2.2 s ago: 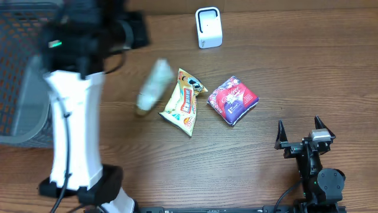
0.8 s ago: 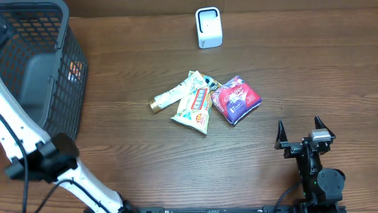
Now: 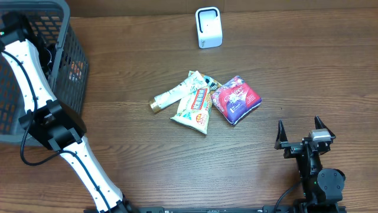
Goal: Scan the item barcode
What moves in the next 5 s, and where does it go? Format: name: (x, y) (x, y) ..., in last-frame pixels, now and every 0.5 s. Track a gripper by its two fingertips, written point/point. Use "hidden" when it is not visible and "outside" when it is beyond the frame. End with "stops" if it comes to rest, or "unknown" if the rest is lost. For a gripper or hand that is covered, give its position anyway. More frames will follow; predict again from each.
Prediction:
small orange packet: (75, 71) (77, 70) (78, 69) (78, 69) (74, 72) (74, 71) (76, 69) (76, 69) (73, 71) (58, 67) (32, 32)
robot's left gripper: (50, 77)/(71, 64) (58, 82)/(78, 70) (62, 81)/(79, 71) (73, 75)/(75, 74) (71, 84)/(71, 84) (53, 91)/(71, 76) (63, 75)/(77, 64) (65, 74)/(79, 64) (68, 80)/(69, 80) (51, 68)/(51, 68) (14, 39)/(14, 39)

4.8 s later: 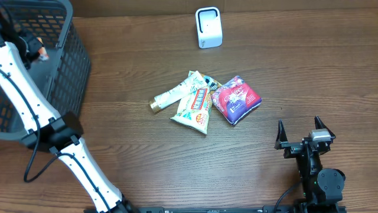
small orange packet: (41, 50) (22, 12) (171, 57) (174, 77) (178, 96) (179, 104) stops
robot's left gripper: (34, 55)/(34, 55) (18, 21)/(19, 21) (165, 64)/(165, 64) (192, 92)/(192, 92) (168, 86)/(186, 86) (109, 58)/(134, 52) (5, 84)/(5, 84) (24, 125)/(24, 124) (39, 117)/(39, 117) (46, 112)/(46, 112) (24, 99)/(27, 96)

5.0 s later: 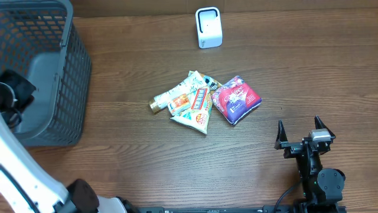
pink and purple liner pack: (236, 100) (236, 100) (236, 100) (236, 100) (236, 100) (236, 100) (236, 100) (236, 100) (236, 100) (236, 100) (244, 105)
robot's left gripper: (24, 99)/(27, 96) (73, 90)/(106, 77) (112, 100)/(148, 92) (117, 90)/(153, 85) (122, 91)/(154, 87) stops
robot's right gripper: (280, 121)/(314, 117) (280, 121)/(314, 117) (280, 121)/(314, 117) (273, 122)/(306, 114) (253, 159)/(277, 127) (263, 130)/(286, 105) (247, 108)/(249, 84) (258, 84)/(277, 99) (257, 87)/(272, 104) (227, 104)/(245, 119) (234, 109)/(238, 114)

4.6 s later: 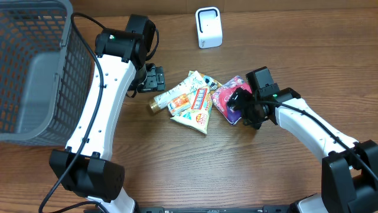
pink and purple liner pack: (236, 100) (245, 106) (254, 111) (260, 115) (261, 114) (255, 110) (240, 102) (229, 101) (242, 106) (249, 108) (249, 108)
robot's right gripper: (229, 103)/(245, 118) (237, 110)/(241, 114) (261, 97)/(261, 97) (247, 101)/(265, 105) (236, 117)/(254, 116) (248, 120)/(252, 119) (242, 106)/(242, 106) (231, 86)/(231, 86) (258, 105)/(262, 108) (263, 84)/(288, 94) (254, 100)/(271, 108)

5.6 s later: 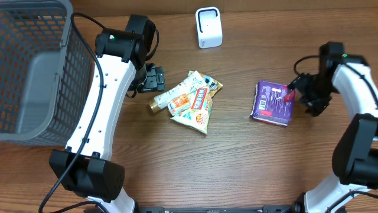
pink and purple liner pack: (273, 103) (273, 103) (273, 103) (272, 103) (294, 104) (274, 122) (249, 125) (238, 127) (232, 126) stops
robot's right gripper: (288, 93)/(304, 110) (266, 91)/(291, 102) (286, 89)/(309, 103) (282, 105)/(283, 105) (306, 103)/(306, 103) (281, 116)/(282, 116) (237, 123)/(243, 123) (229, 98)/(258, 101) (239, 112)/(260, 117) (241, 123)/(259, 129) (249, 130)/(270, 134)

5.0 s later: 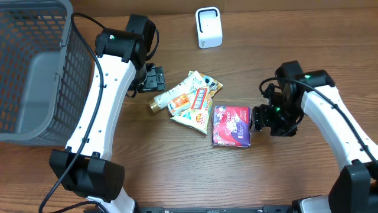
pink and purple liner pack: (232, 126) (232, 126) (232, 126) (232, 126) (236, 63) (229, 17) (217, 8) (229, 23) (339, 51) (377, 71) hidden
robot's right gripper: (249, 130)/(270, 134) (247, 121)/(263, 124) (240, 123)/(253, 126) (242, 127)/(242, 127) (245, 67)/(245, 67) (237, 23)/(237, 23) (227, 13)/(227, 13) (243, 26)/(243, 26) (363, 56)/(363, 56) outside outside

